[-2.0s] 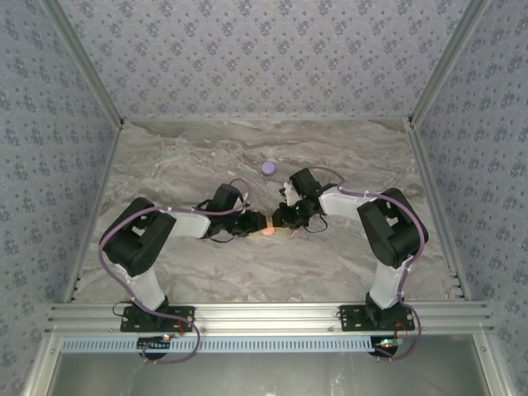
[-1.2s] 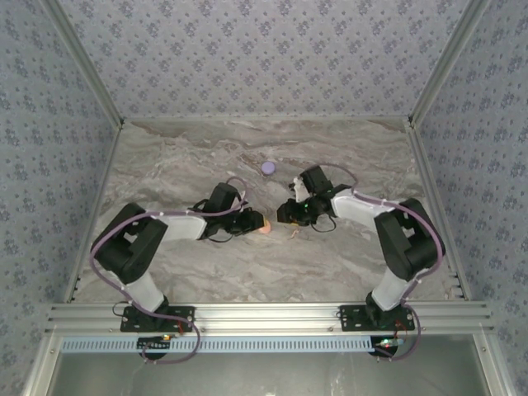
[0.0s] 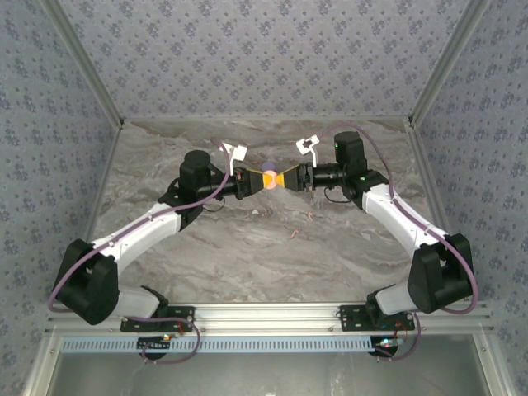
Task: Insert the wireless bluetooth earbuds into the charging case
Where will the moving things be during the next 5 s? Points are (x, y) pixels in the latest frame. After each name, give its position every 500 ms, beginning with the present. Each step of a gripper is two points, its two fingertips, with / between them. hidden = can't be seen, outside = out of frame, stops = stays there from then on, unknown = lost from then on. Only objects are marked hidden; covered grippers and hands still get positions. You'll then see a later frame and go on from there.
robot's left gripper: (268, 177)/(270, 178) (269, 176)/(271, 177) (269, 175)/(271, 176) (268, 174)/(272, 177) (267, 176)/(272, 179) (267, 178)/(272, 180) (269, 179)/(273, 181) (270, 177)/(272, 179) (275, 183)/(277, 187) (276, 184)/(278, 189) (277, 189)/(279, 193)
robot's right gripper: (276, 179)/(279, 177) (276, 179)/(278, 177) (275, 178)/(276, 177) (275, 178)/(276, 177) (275, 177)/(276, 176) (275, 177)/(277, 176) (275, 177)/(277, 176) (275, 181)/(281, 177) (278, 186)/(285, 181) (281, 183)/(290, 179) (289, 176)/(300, 172)

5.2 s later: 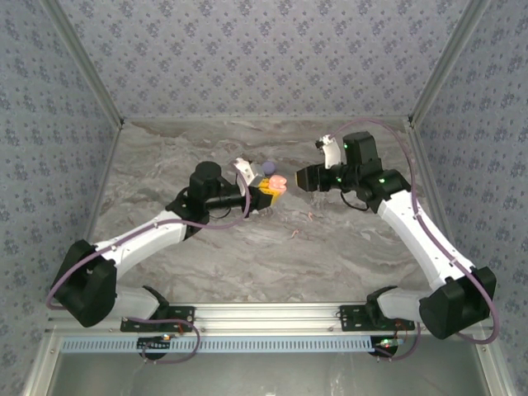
pink charging case: (278, 184) (274, 191) (273, 193) stops
robot's left gripper: (276, 188)/(278, 193) (273, 195)/(275, 198) (272, 197)/(274, 200) stops
robot's right gripper: (296, 177)/(309, 173) (310, 205)/(321, 205) (310, 217)/(319, 218) (306, 217)/(314, 217) (302, 217)/(310, 217) (305, 213)/(313, 214) (304, 208)/(313, 209) (303, 210)/(312, 211) stops

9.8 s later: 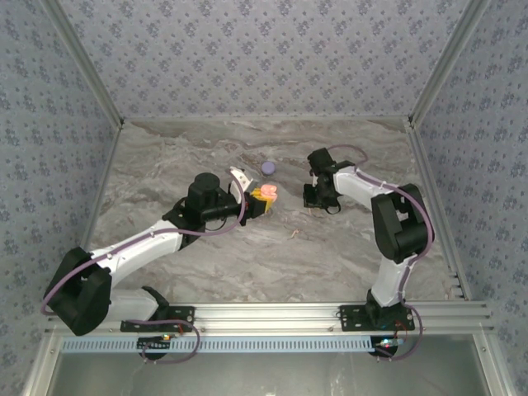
pink charging case: (269, 193) (266, 193) (265, 193) (268, 189) (272, 184) (278, 180) (280, 176) stops
pink earbud: (311, 207) hidden hidden hidden hidden hidden (283, 176) stops
robot's left gripper: (267, 197)/(270, 200) (264, 196)/(267, 199) (264, 197)/(267, 200) (266, 196)/(269, 198) (270, 187)/(273, 190) (278, 184)/(281, 187) (280, 179)/(283, 182) (281, 179)/(284, 182) stops
robot's right gripper: (308, 205)/(314, 206) (309, 202)/(314, 203) (305, 194)/(311, 195) (299, 179)/(305, 179) (287, 166)/(292, 165) (281, 166)/(286, 165) stops

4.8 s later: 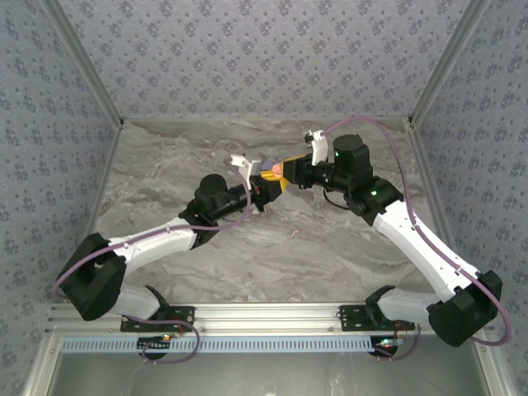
pink charging case: (280, 173) (280, 173) (279, 173) (278, 174) (277, 176) (277, 176) (278, 178) (277, 178) (274, 180) (266, 181) (263, 186)
pink earbud: (281, 173) hidden hidden hidden (280, 176) (281, 176) (281, 178) (281, 179) (278, 181) (270, 182) (267, 187)
robot's left gripper: (283, 176)/(286, 179) (282, 175)/(285, 177) (281, 175)/(284, 178) (281, 177)/(283, 180) (278, 179)/(281, 183) (278, 180)/(281, 183) (279, 181)/(282, 185) (280, 184)/(282, 187) (273, 184)/(276, 187) (264, 186)/(268, 189) (262, 190)/(266, 193)
robot's right gripper: (281, 165)/(286, 163) (279, 167)/(285, 165) (277, 169)/(285, 166) (277, 171)/(288, 166) (283, 174)/(290, 171) (283, 176)/(289, 173) (282, 177)/(288, 175) (281, 179)/(288, 176) (298, 176)/(308, 174) (305, 218)/(316, 218) (294, 231)/(305, 232)

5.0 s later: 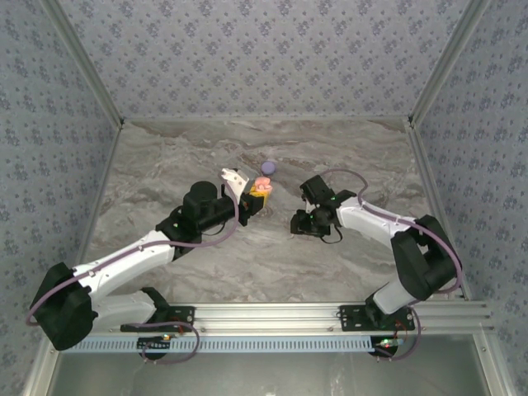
pink earbud: (295, 233) (295, 233) (295, 232) (295, 228) (296, 222) stops
robot's right gripper: (294, 231)/(305, 232) (295, 231)/(304, 233) (294, 230)/(302, 232) (296, 225)/(300, 225) (295, 216)/(300, 215) stops

